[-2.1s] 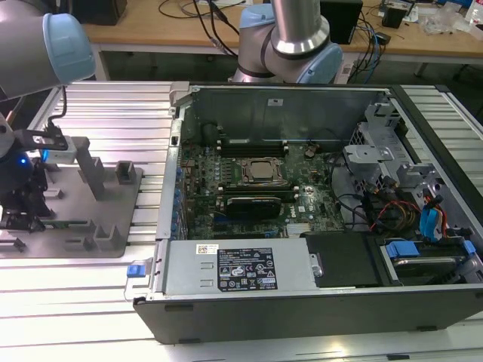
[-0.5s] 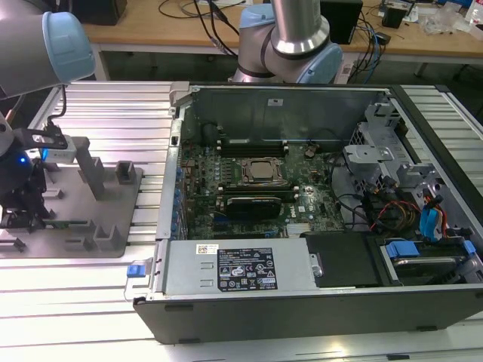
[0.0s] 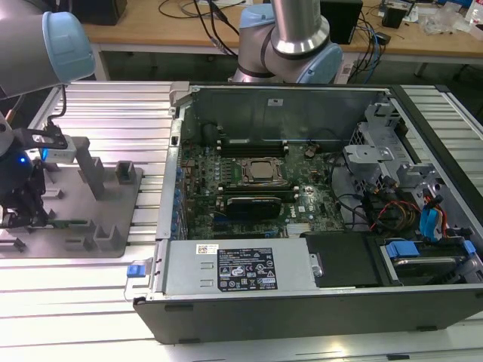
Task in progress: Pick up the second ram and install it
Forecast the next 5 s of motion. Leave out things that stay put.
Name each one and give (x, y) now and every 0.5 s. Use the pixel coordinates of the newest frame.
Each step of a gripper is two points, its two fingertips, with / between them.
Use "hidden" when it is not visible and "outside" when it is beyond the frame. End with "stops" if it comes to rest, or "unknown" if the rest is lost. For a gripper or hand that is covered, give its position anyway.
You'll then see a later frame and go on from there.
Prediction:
green RAM stick: (48, 225) (48, 224) (48, 224) (48, 224) (48, 223) (46, 221) (44, 219) (43, 216) (41, 213) (39, 211) (37, 207)
gripper: (44, 231)/(42, 235) (43, 231)/(42, 234) (43, 233)/(43, 233) (43, 233)/(43, 233) (42, 232)/(42, 232) (42, 232)/(42, 232) (42, 231)/(42, 231) (38, 226)/(38, 226) (36, 223)/(36, 223) (33, 220)/(33, 220) (30, 217)/(30, 217)

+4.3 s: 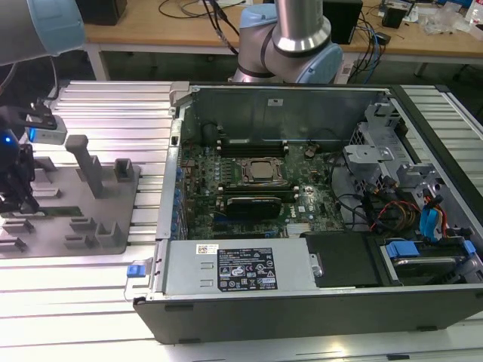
green RAM stick: (40, 212) (38, 209) (35, 205) (33, 202) (30, 198) (27, 195) (24, 190) (20, 185) (16, 180) (12, 175) (9, 170)
gripper: (34, 221)/(34, 221) (32, 218)/(32, 218) (29, 215)/(29, 215) (26, 212)/(26, 212) (24, 209)/(24, 209) (21, 204)/(21, 204) (19, 202)/(19, 202) (14, 195)/(14, 195) (11, 192)/(11, 192) (7, 187)/(7, 187) (4, 182)/(4, 182)

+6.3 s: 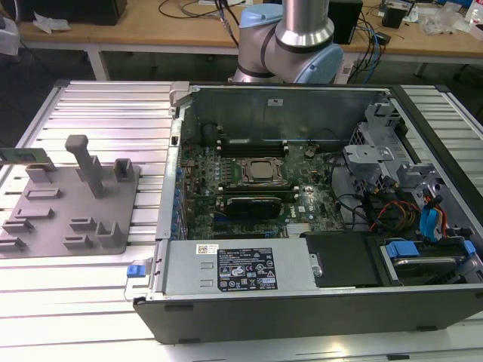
green RAM stick: (0, 156) (0, 150) (0, 143) (0, 137) (0, 130) (0, 123) (0, 115) (0, 108) (2, 102) (10, 102) (18, 102)
gripper: outside outside outside outside outside outside outside outside outside outside (10, 116)/(10, 116)

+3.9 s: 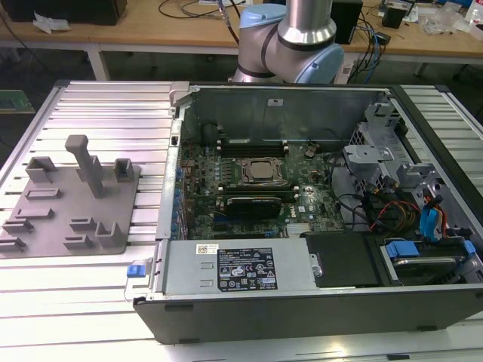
green RAM stick: (0, 102) (8, 102) (17, 102) (25, 102) (41, 102) (60, 103) (79, 104) (97, 105) (115, 105) (133, 106) (150, 107)
gripper: outside outside (6, 116)/(6, 116) (25, 116)/(25, 116) (43, 116)/(43, 116) (60, 116)/(60, 116) (82, 117)/(82, 117) (92, 118)/(92, 118) (109, 119)/(109, 119) (128, 119)/(128, 119) (142, 119)/(142, 119)

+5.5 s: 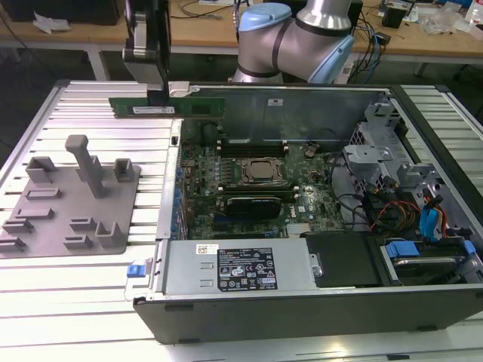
green RAM stick: (168, 108) (191, 114) (214, 119) (237, 125) (253, 130) (257, 132) (258, 134) (259, 136) (260, 139) (262, 141) (264, 143)
gripper: (160, 120)/(160, 120) (180, 123)/(180, 123) (210, 129)/(210, 129) (231, 134)/(231, 134) (248, 140)/(248, 140) (248, 143)/(248, 143) (250, 142)/(250, 142) (250, 143)/(250, 143) (251, 146)/(251, 146) (252, 147)/(252, 147) (257, 151)/(257, 151)

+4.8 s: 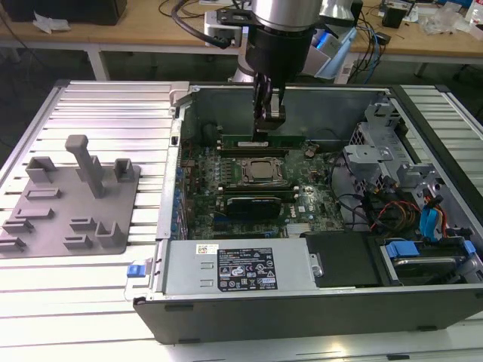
green RAM stick: (263, 143) (264, 144) (265, 145) (265, 145) (264, 147) (263, 149) (263, 150) (262, 153) (261, 156) (261, 159) (260, 162)
gripper: (254, 149)/(254, 149) (257, 152)/(257, 152) (257, 152)/(257, 152) (257, 152)/(257, 152) (256, 154)/(256, 154) (256, 157)/(256, 157) (256, 157)/(256, 157) (256, 158)/(256, 158) (254, 162)/(254, 162) (253, 165)/(253, 165) (252, 169)/(252, 169)

